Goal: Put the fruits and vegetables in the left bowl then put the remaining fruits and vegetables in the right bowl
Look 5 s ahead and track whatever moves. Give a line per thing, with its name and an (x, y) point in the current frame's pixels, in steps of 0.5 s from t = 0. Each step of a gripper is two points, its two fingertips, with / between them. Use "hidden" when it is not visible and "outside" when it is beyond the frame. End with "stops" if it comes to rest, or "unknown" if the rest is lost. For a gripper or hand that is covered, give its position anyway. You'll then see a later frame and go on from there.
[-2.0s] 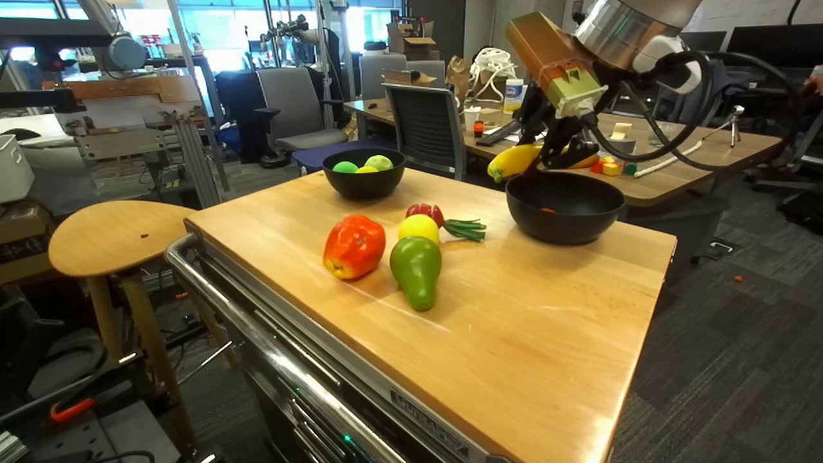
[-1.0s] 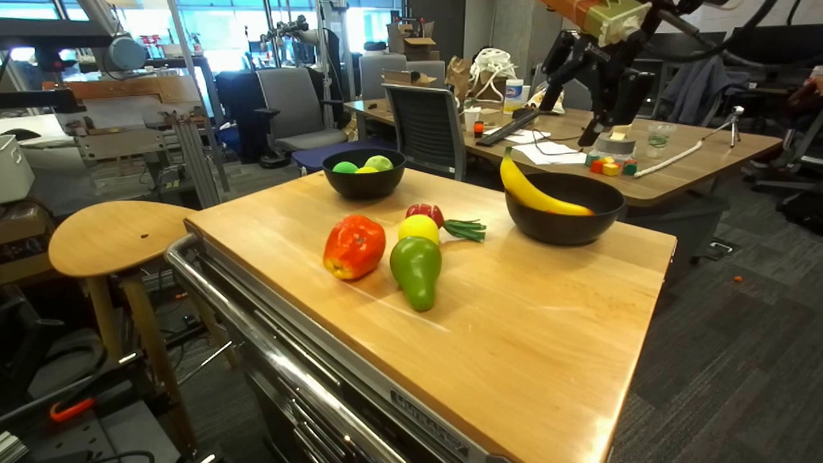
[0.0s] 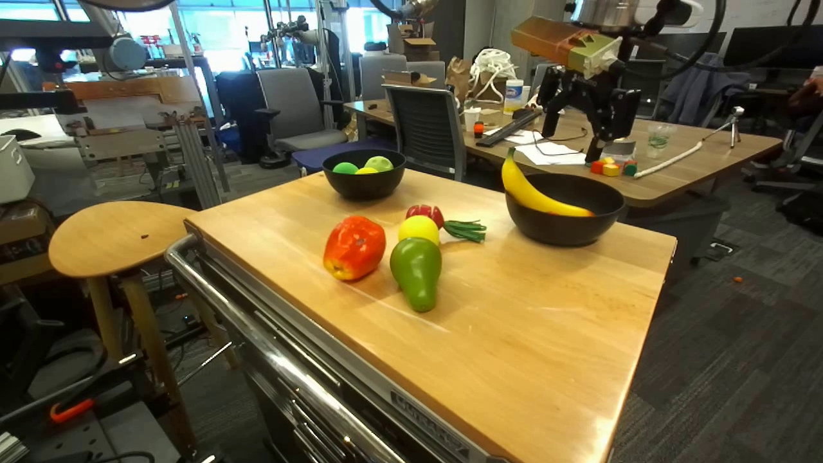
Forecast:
yellow banana: (539, 193) (538, 193) (537, 193) (536, 194) (534, 196) (529, 197) (511, 190) (495, 184) stops
black bowl: (564, 208) (564, 208) (564, 208) (564, 209) (561, 211) (556, 211) (536, 204) (518, 197) stops
gripper: (591, 162)/(550, 140) (562, 193)/(538, 178) (550, 197)/(549, 196) (545, 198)/(543, 196) (539, 216)/(537, 215) (524, 222)/(522, 221) (504, 216)/(502, 215) (490, 213)/(488, 212) (512, 174)/(499, 171) (573, 65)/(525, 72) (570, 66)/(515, 74)

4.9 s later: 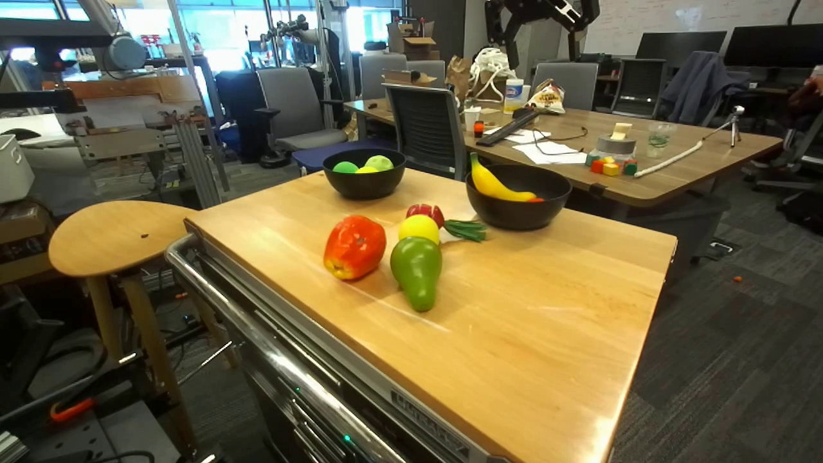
red apple: (355, 248) (355, 248) (355, 248) (355, 248) (355, 248) (349, 254) (336, 264) (341, 271) stops
gripper: (574, 60)/(518, 69) (530, 110)/(476, 116) (494, 101)/(438, 116) (446, 123)/(393, 139) (382, 184)/(326, 182) (371, 220)/(309, 219) (365, 269)/(313, 268) (365, 273)/(340, 274) (384, 238)/(328, 250) (362, 224)/(296, 241) (358, 236)/(288, 256)

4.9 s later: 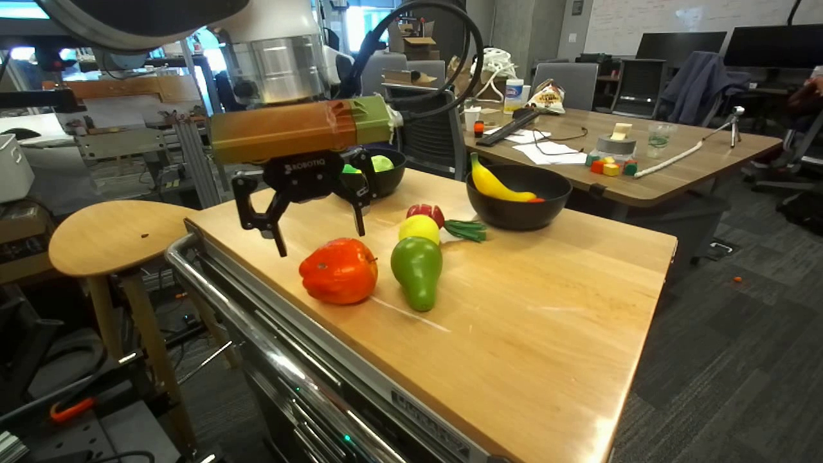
red apple: (339, 270) (330, 275) (330, 257) (332, 221) (331, 169) (332, 103) (362, 121) (375, 142) (375, 145) (378, 148) (382, 149)
gripper: (358, 234)/(288, 253) (360, 254)/(286, 273) (356, 267)/(295, 282) (360, 260)/(300, 276) (353, 149)/(299, 170) (341, 59)/(299, 76) (384, 116)/(349, 127) (397, 141)/(363, 148) (391, 144)/(350, 151) (401, 130)/(359, 139) (422, 104)/(376, 115)

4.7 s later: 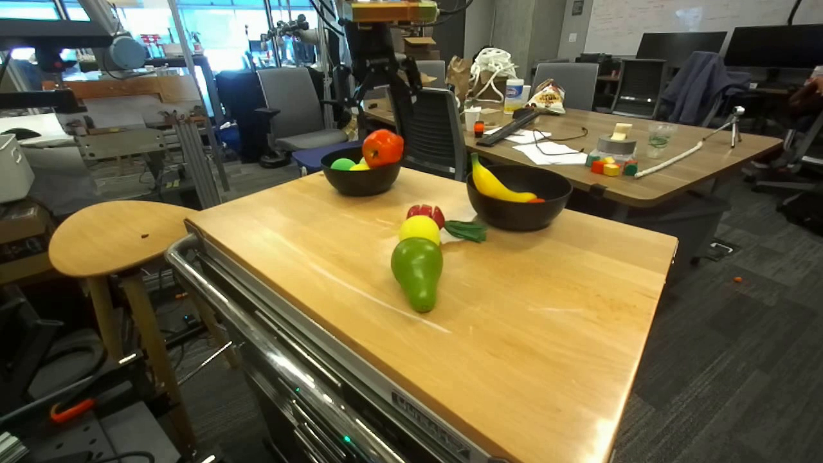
red radish with green stalks: (444, 224) (444, 224) (444, 224) (444, 224) (444, 224) (444, 224) (446, 222) (450, 218) (440, 205) (401, 162) (432, 83)
gripper: (410, 119)/(367, 129) (428, 105)/(378, 115) (437, 113)/(385, 123) (436, 147)/(385, 161) (424, 193)/(374, 214) (427, 198)/(378, 219) (444, 215)/(403, 234) (455, 216)/(425, 232) (441, 213)/(412, 230) (403, 166)/(376, 184) (434, 76)/(403, 95)

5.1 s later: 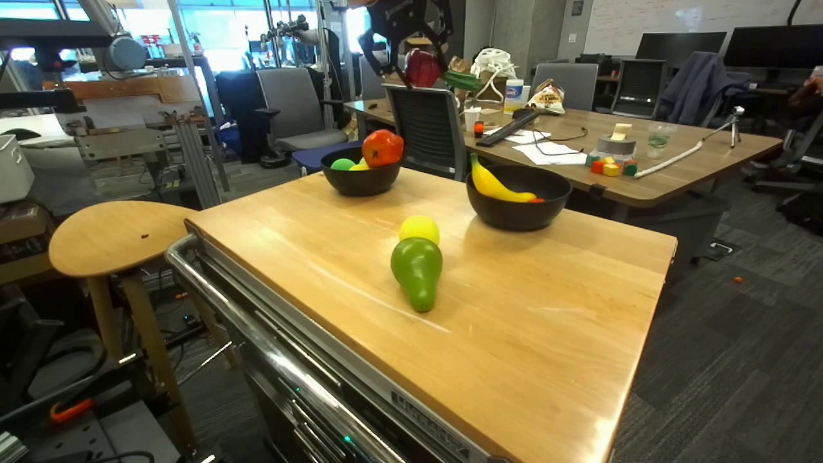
red radish with green stalks: (437, 72) (482, 114) (498, 151) (490, 178) stops
gripper: (442, 71)/(411, 89) (488, 119)/(453, 130) (519, 140)/(484, 149) (537, 131)/(484, 141) (528, 66)/(479, 83) (519, 46)/(477, 71) (517, 59)/(474, 83) (533, 54)/(489, 87) (520, 72)/(473, 98) (469, 117)/(423, 124) (472, 136)/(425, 144)

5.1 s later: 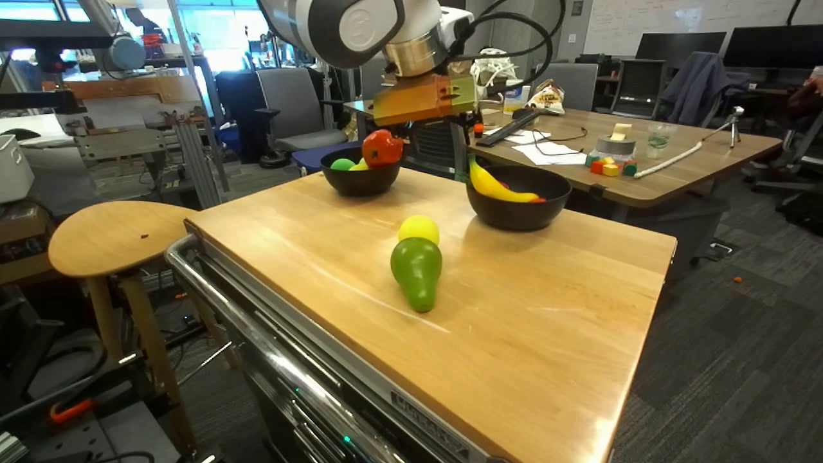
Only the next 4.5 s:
yellow lemon: (419, 234) (419, 234) (419, 234) (425, 236) (431, 237) (435, 239) (429, 225) (436, 191) (485, 167) (523, 148)
gripper: (465, 142)/(418, 151) (419, 141)/(367, 155) (432, 171)/(375, 184) (418, 210)/(363, 213) (437, 218)/(383, 219) (453, 231)/(396, 236) (452, 246)/(417, 250) (429, 163)/(401, 169) (510, 76)/(478, 85) (540, 164)/(511, 166)

